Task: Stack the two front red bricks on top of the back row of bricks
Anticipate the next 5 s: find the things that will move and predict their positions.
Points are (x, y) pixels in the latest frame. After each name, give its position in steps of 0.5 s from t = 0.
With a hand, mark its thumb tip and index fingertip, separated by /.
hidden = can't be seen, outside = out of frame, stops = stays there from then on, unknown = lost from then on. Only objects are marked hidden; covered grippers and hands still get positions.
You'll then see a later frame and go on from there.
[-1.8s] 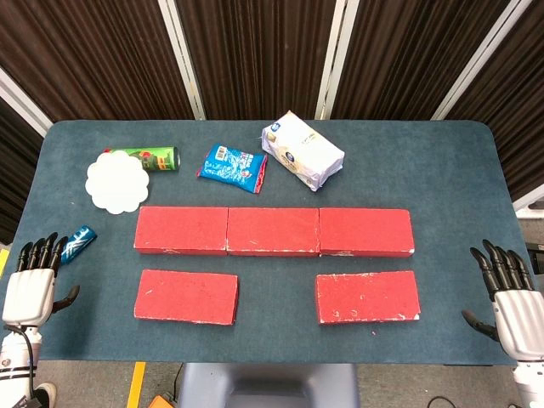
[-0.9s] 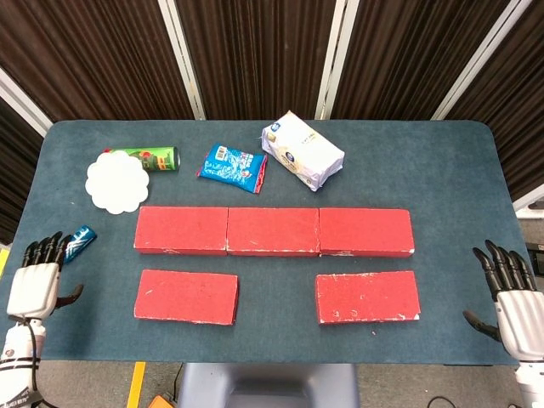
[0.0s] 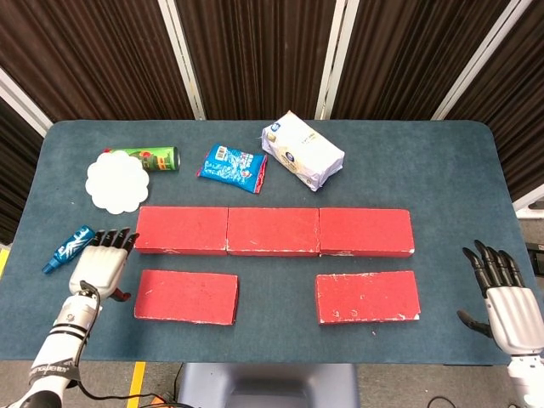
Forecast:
red brick: (186, 297) (186, 297) (186, 297) (186, 297) (186, 297) (186, 297) (185, 296) (184, 294) (183, 293) (182, 290) (172, 286)
left robot hand: (130, 295)/(138, 234) (149, 313)/(157, 254) (161, 320)/(170, 261) (174, 327)/(185, 268) (189, 328)/(202, 271) (200, 329)/(213, 271) (196, 326)/(209, 267) (191, 323)/(202, 265) (187, 321)/(197, 264) (185, 318)/(195, 262) (174, 315)/(185, 259)

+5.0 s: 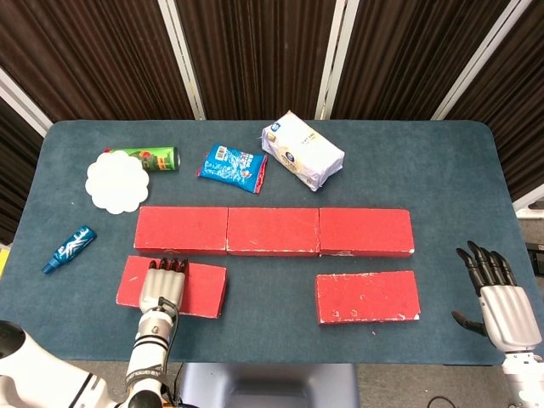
red brick: (172, 286) (187, 254) (220, 245) (232, 234) (234, 227) (233, 224) (228, 224) (227, 227) (228, 228) (229, 229) (232, 230)
left robot hand: (174, 315)/(185, 259) (192, 283)/(202, 225) (230, 273)/(235, 216) (243, 260)/(245, 206) (247, 254)/(246, 200) (249, 250)/(244, 196) (246, 250)/(239, 196) (245, 252)/(237, 199) (246, 253)/(238, 201) stops

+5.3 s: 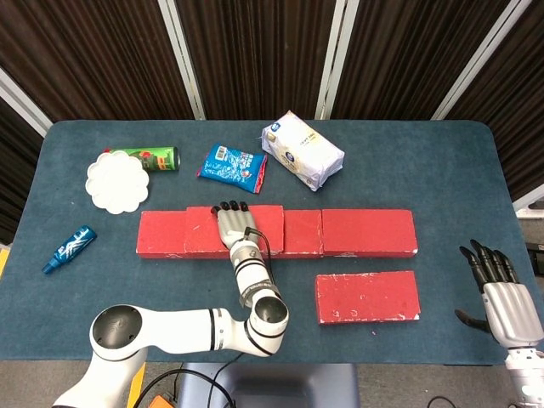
left robot hand: (251, 255)/(243, 202) (251, 253)/(243, 201) (250, 253)/(241, 201) (252, 254)/(244, 202) (252, 253)/(244, 202) (252, 254)/(245, 198) (232, 230)/(227, 172) (167, 234)/(163, 177) (83, 269)/(77, 212) (82, 293)/(72, 240) (80, 299)/(67, 247)
right robot hand: (456, 311)/(461, 247) (456, 311)/(461, 247) (455, 311)/(460, 247) (455, 311)/(461, 247) (454, 312)/(459, 248) (454, 312)/(458, 249) (455, 312)/(460, 249) (456, 311)/(461, 248) (456, 310)/(461, 248) (451, 310)/(455, 248) (416, 314)/(410, 250)

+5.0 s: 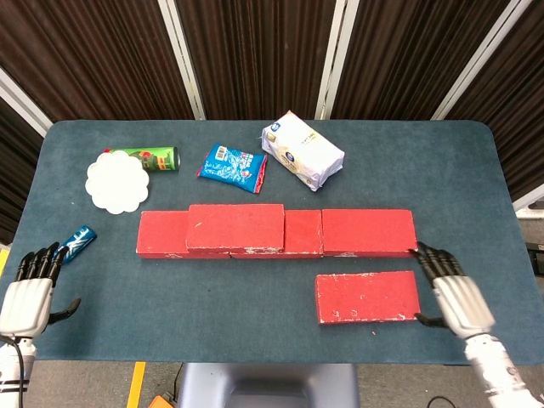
chipped red brick: (367, 298) (367, 298) (367, 298) (367, 298) (367, 298) (367, 298) (367, 298) (365, 298) (362, 296) (363, 274) (365, 239)
right robot hand: (416, 314)/(410, 250) (371, 334)/(345, 271) (380, 332)/(353, 272) (385, 327)/(360, 269) (383, 326)/(359, 270) (380, 325)/(357, 270) (378, 324)/(353, 270) (376, 324)/(351, 270) (374, 323)/(349, 269) (372, 303)/(350, 247) (371, 270)/(352, 211)

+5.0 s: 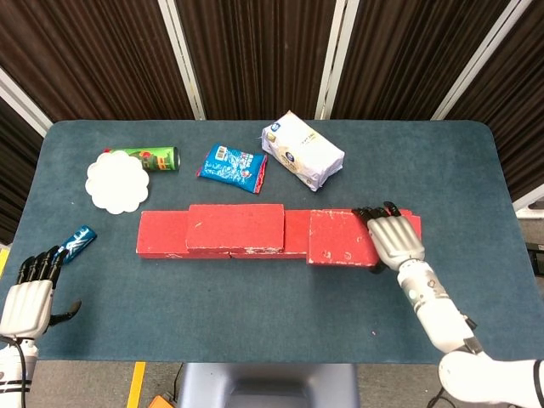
chipped red brick: (365, 239) (365, 231) (354, 231) (346, 229) (337, 229) (334, 229) (332, 229) stops
right robot hand: (371, 270)/(352, 211) (371, 258)/(351, 205) (360, 258)/(342, 204) (351, 254)/(334, 202) (343, 253)/(326, 202) (340, 253)/(322, 203) (338, 253)/(320, 203) (337, 253)/(319, 203) stops

